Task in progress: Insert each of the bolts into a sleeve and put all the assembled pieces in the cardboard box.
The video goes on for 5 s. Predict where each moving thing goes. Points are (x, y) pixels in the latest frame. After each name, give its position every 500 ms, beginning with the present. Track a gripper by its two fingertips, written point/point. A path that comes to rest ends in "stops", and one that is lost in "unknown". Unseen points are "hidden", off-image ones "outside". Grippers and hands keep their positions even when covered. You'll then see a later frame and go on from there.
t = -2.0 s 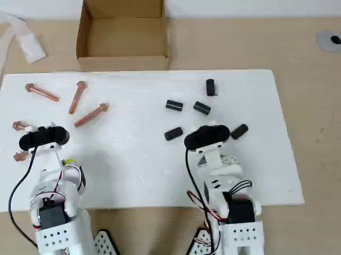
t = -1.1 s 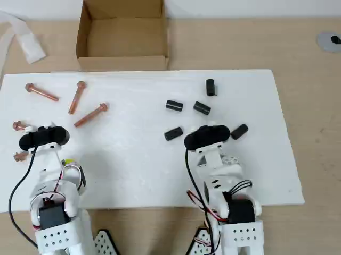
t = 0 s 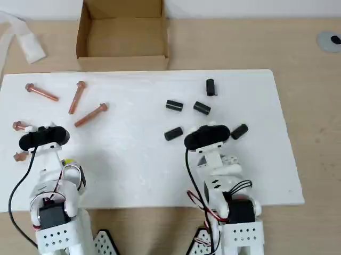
left gripper: (53, 149)/(61, 149) (53, 149)/(61, 149) (53, 149)/(61, 149) (53, 149)/(61, 149) (53, 149)/(61, 149) (53, 149)/(61, 149) (53, 149)/(61, 149) (46, 137)/(55, 135) (34, 117)/(46, 111) (22, 98)/(37, 88) (25, 97)/(38, 85)
right gripper: (203, 145)/(210, 143) (203, 145)/(210, 143) (203, 145)/(210, 143) (203, 145)/(210, 143) (203, 145)/(210, 143) (203, 145)/(210, 144) (203, 147)/(210, 146) (205, 135)/(211, 133) (208, 113)/(215, 110) (212, 91)/(218, 88) (208, 90)/(219, 85)

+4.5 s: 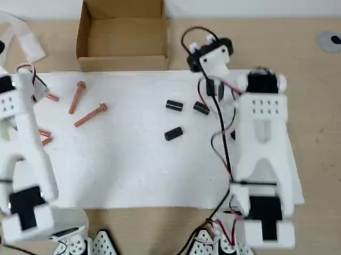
copper bolt: (42, 92) (42, 92) (42, 92) (42, 92) (42, 93) (42, 94) (43, 98) (44, 106) (40, 88) (30, 113) (17, 117)
left gripper: (22, 98)/(37, 88) (25, 97)/(38, 85) (28, 96)/(38, 82) (30, 95)/(38, 82) (32, 95)/(38, 85) (33, 96)/(38, 89) (35, 98)/(40, 93) (36, 104)/(42, 100) (33, 83)/(38, 80) (23, 109)/(30, 105) (12, 117)/(19, 114)
right gripper: (212, 91)/(218, 88) (208, 90)/(219, 85) (205, 89)/(220, 82) (202, 89)/(220, 81) (202, 89)/(219, 82) (202, 90)/(219, 83) (202, 90)/(219, 83) (199, 100)/(212, 90) (189, 115)/(196, 99) (173, 110)/(178, 95) (170, 108)/(174, 96)

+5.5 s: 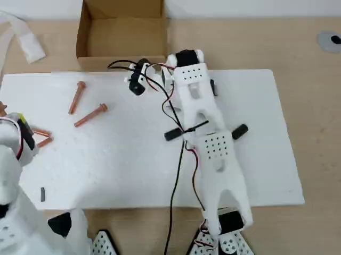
copper bolt: (3, 113) (2, 125) (4, 123) (13, 109) (40, 92) (84, 73) (119, 68) (133, 93) (134, 107) (141, 112) (147, 113)
black sleeve: hidden hidden hidden hidden hidden (205, 112) (183, 126) (160, 136) (154, 135) stops
left gripper: (0, 117)/(7, 115) (0, 127)/(6, 125) (2, 125)/(9, 123) (10, 111)/(19, 108) (35, 93)/(45, 91) (80, 75)/(91, 74) (115, 67)/(127, 66) (127, 90)/(140, 91) (127, 103)/(141, 104) (134, 108)/(148, 110) (140, 109)/(154, 111)
right gripper: (170, 108)/(174, 98) (169, 107)/(173, 99) (170, 102)/(178, 95) (189, 92)/(199, 87) (203, 99)/(215, 94) (200, 119)/(212, 115) (175, 131)/(190, 126) (153, 141)/(167, 134) (147, 140)/(161, 132) stops

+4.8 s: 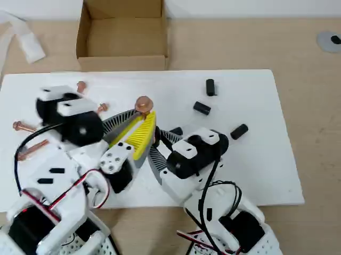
copper bolt: (146, 114) (149, 112) (142, 103) (144, 106) (146, 108) (150, 114) (154, 121) (152, 101) (148, 51) (145, 12) hidden
black sleeve: (154, 135) (154, 135) (154, 135) (154, 135) (154, 135) (154, 135) (154, 131) (153, 106) (149, 56) (146, 18) (148, 31)
left gripper: (139, 110)/(153, 112) (141, 107)/(155, 109) (134, 98)/(147, 98) (137, 101)/(150, 101) (140, 103)/(152, 104) (143, 109)/(159, 111) (143, 116)/(164, 121) (118, 112)/(137, 116) (68, 106)/(81, 108) (29, 103)/(36, 102) (32, 109)/(40, 106)
right gripper: (147, 140)/(161, 132) (147, 140)/(161, 132) (147, 140)/(161, 132) (147, 140)/(161, 132) (147, 140)/(161, 132) (148, 140)/(161, 132) (148, 136)/(161, 129) (148, 112)/(160, 106) (145, 62)/(156, 57) (142, 24)/(153, 20) (144, 37)/(155, 34)

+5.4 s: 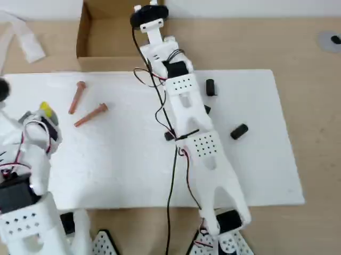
copper bolt: hidden (31, 129) (31, 129) (31, 129) (31, 129) (30, 127) (30, 126) (29, 116) (26, 99) (28, 109) (18, 130)
left gripper: (29, 112)/(44, 103) (3, 131)/(11, 114) (7, 139)/(15, 121) (13, 138)/(20, 122) (18, 135)/(24, 122) (20, 131)/(25, 121) (21, 127)/(25, 121) (20, 113)/(25, 108) (19, 92)/(26, 89) (22, 103)/(30, 99) (12, 126)/(21, 117)
right gripper: (145, 45)/(156, 42) (145, 47)/(161, 42) (147, 49)/(162, 44) (147, 51)/(162, 46) (147, 51)/(162, 46) (148, 52)/(162, 47) (148, 52)/(163, 47) (153, 55)/(167, 50) (162, 79)/(175, 70) (171, 115)/(180, 102) (173, 132)/(177, 116)

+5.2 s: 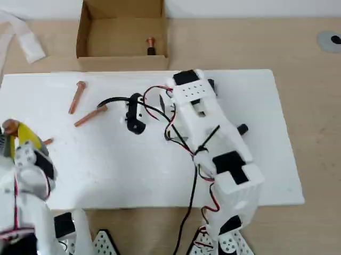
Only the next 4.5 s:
right gripper: (174, 139)/(176, 122) (170, 139)/(173, 123) (167, 136)/(170, 125) (163, 133)/(167, 124) (162, 112)/(169, 104) (160, 125)/(166, 117) (154, 130)/(160, 122) (150, 129)/(156, 121) (148, 129)/(153, 120) (147, 127)/(153, 118)

